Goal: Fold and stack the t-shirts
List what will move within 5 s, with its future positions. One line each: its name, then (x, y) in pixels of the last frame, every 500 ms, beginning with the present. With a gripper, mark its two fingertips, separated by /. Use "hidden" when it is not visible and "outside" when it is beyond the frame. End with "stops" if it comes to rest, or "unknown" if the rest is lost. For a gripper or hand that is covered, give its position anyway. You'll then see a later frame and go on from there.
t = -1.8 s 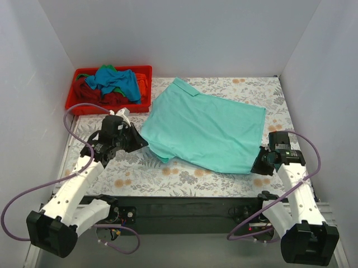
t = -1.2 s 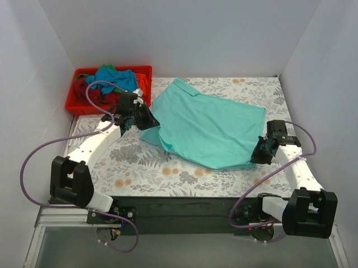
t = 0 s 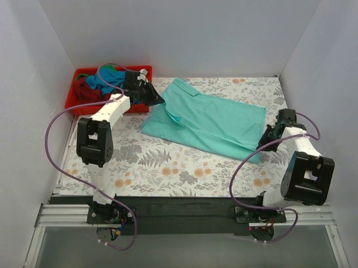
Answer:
teal t-shirt: (205, 122) (204, 121) (204, 121) (204, 124) (205, 130) (205, 134) (205, 134) (202, 135) (199, 136) stops
robot's left gripper: (163, 102)/(164, 101) (160, 99)/(171, 93) (161, 123)/(172, 118) (160, 133)/(172, 128) (162, 143)/(175, 139) (157, 156)/(170, 152) (157, 153)/(171, 147) (153, 159)/(167, 153) (151, 162)/(164, 156) (148, 165)/(162, 159) (157, 142)/(171, 137)
robot's right gripper: (258, 148)/(258, 148) (257, 136)/(265, 141) (244, 143)/(255, 148) (240, 151)/(250, 156) (249, 151)/(258, 159) (253, 151)/(262, 158) (202, 137)/(212, 138) (175, 142)/(184, 143) (168, 144)/(178, 145) (191, 126)/(201, 129) (217, 147)/(227, 150)

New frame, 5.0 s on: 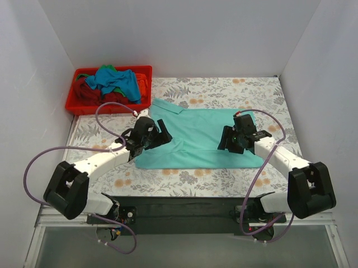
teal t-shirt: (198, 137) (197, 138) (195, 149) (193, 153) (193, 154) (192, 155) (191, 159) stops
robot's left gripper: (157, 142)/(172, 137) (157, 154)/(171, 149) (152, 167)/(164, 161) (149, 168)/(162, 163) (154, 164)/(168, 158) (153, 166)/(166, 161) (151, 172)/(164, 166) (151, 144)/(167, 138) (137, 139)/(152, 132) (133, 139)/(148, 132) (133, 138)/(147, 132)
robot's right gripper: (218, 148)/(229, 150) (225, 158)/(235, 161) (226, 170)/(236, 174) (228, 166)/(238, 170) (227, 163)/(238, 166) (229, 169)/(240, 173) (230, 174)/(241, 178) (236, 135)/(247, 138) (241, 124)/(248, 126) (238, 125)/(243, 126) (244, 125)/(244, 125)

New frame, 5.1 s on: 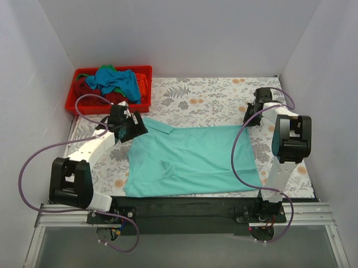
teal t-shirt: (191, 159) (191, 159) (191, 159) (191, 159) (191, 159) (191, 159) (190, 154) (190, 143) (190, 146) (191, 151) (191, 153)
robot's left gripper: (133, 137)/(147, 131) (139, 124)/(147, 121) (137, 124)/(145, 121) (142, 122)/(145, 120) (142, 121)/(144, 121) (141, 119)/(142, 119) (145, 100)/(146, 100) (146, 99)/(147, 98) (142, 115)/(144, 114) (141, 133)/(142, 132) (140, 136)/(141, 135)
robot's right gripper: (244, 125)/(244, 125) (243, 125)/(243, 125) (243, 125)/(243, 125) (243, 125)/(243, 125) (243, 125)/(243, 125) (243, 125)/(243, 125) (244, 120)/(244, 120) (244, 108)/(244, 108) (246, 120)/(246, 120) (250, 130)/(250, 130) (251, 139)/(251, 139)

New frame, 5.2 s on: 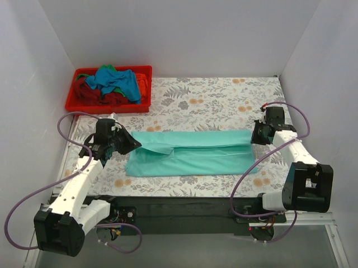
robot's left gripper: (140, 145)/(141, 144) (133, 151)/(143, 144) (138, 137)/(150, 131) (142, 143)/(153, 138) stops
robot's right gripper: (252, 141)/(252, 141) (247, 143)/(253, 144) (193, 149)/(196, 148) (170, 154)/(173, 153) (163, 154)/(166, 152) (167, 153)/(171, 151) (170, 156)/(175, 154) (172, 158)/(175, 157) (173, 157)/(173, 157) (174, 158)/(174, 158) (175, 162)/(179, 160)

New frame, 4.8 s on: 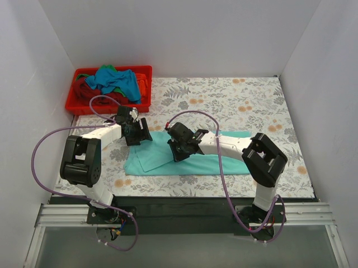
teal t-shirt: (190, 152) (190, 152) (190, 152) (191, 152) (204, 153) (207, 150) (209, 148) (209, 148) (208, 148) (205, 149) (203, 148)
robot's left gripper: (139, 144)/(151, 139) (142, 142)/(155, 139) (148, 144)/(161, 139) (155, 148)/(167, 143) (172, 135)/(184, 132) (180, 123)/(192, 121) (177, 121)/(190, 119) (171, 127)/(185, 123) (174, 124)/(187, 120) (178, 114)/(191, 112) (176, 114)/(189, 111)
robot's right gripper: (175, 160)/(176, 160) (193, 152)/(198, 150) (218, 151)/(223, 151) (218, 162)/(222, 163) (221, 171)/(226, 173) (219, 173)/(223, 174) (216, 168)/(221, 169) (220, 173)/(225, 173) (210, 173)/(214, 174) (194, 173)/(199, 173) (192, 166)/(197, 166)

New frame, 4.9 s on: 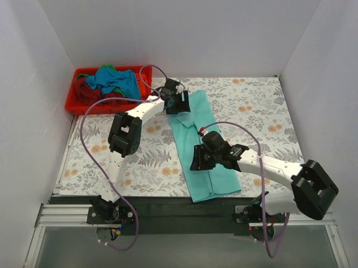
teal t-shirt: (203, 148) (203, 148) (203, 148) (203, 148) (203, 145) (199, 139) (197, 135) stops
robot's left gripper: (177, 113)/(190, 111) (178, 120)/(191, 117) (178, 129)/(191, 126) (177, 129)/(191, 126) (178, 125)/(192, 123) (178, 117)/(191, 115) (178, 110)/(191, 108) (173, 99)/(187, 97) (168, 160)/(183, 160) (168, 169)/(184, 167) (168, 175)/(182, 173)
robot's right gripper: (190, 169)/(195, 168) (206, 177)/(212, 176) (208, 181)/(213, 180) (208, 184)/(213, 183) (209, 187)/(213, 186) (200, 181)/(204, 180) (196, 176)/(200, 176) (203, 172)/(209, 171) (220, 180)/(226, 180) (222, 180)/(228, 180) (223, 181)/(224, 181)

